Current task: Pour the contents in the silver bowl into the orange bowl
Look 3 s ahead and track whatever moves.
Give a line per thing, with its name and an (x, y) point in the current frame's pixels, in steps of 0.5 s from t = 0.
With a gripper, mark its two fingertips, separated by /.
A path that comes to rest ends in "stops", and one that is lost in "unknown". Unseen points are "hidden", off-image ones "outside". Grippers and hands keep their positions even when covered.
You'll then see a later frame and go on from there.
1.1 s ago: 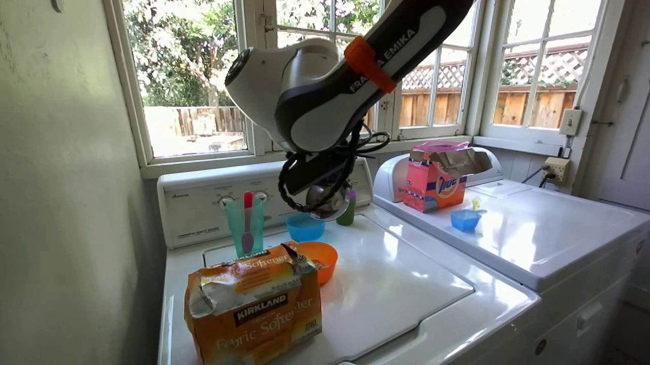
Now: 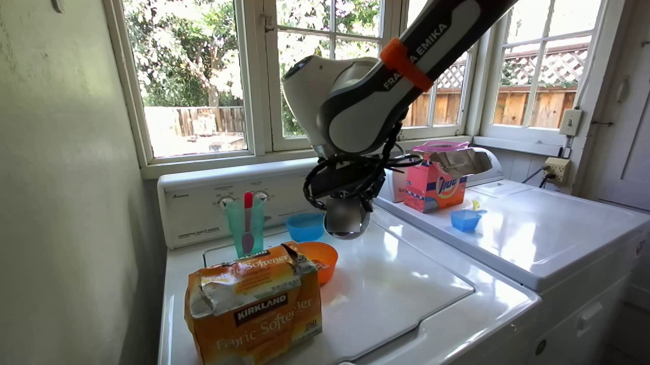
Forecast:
silver bowl: (345, 217) (347, 222) (349, 226) (353, 235) (360, 239) (368, 242) (375, 244)
gripper: (370, 210)/(369, 210) (383, 222)/(382, 222) (375, 231)/(373, 231) (376, 244)/(374, 243) (386, 245)/(384, 245) (400, 248)/(390, 245) (417, 243)/(385, 236)

